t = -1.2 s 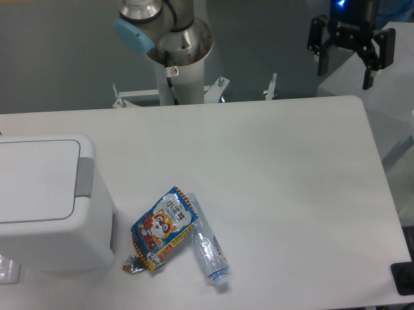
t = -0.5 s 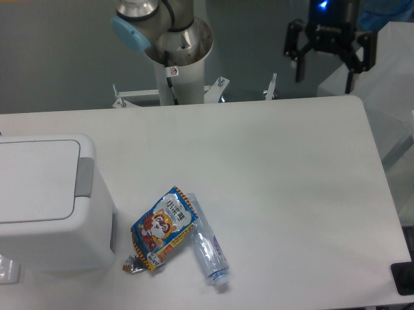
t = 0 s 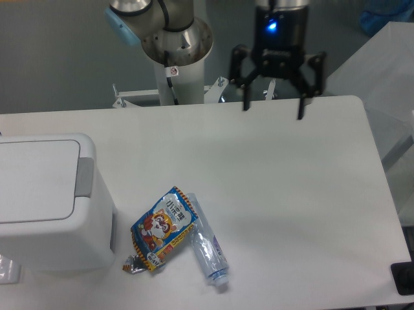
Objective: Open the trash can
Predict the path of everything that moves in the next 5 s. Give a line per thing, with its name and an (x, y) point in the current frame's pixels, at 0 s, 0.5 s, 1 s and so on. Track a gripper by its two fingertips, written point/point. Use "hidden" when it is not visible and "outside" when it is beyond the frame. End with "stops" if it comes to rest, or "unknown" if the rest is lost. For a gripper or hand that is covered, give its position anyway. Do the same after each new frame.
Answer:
gripper: (300, 117)/(249, 110) (233, 142)/(182, 133) (176, 173)/(125, 163) (151, 188)/(100, 179) (142, 190)/(91, 183) (138, 194)/(87, 186) stops

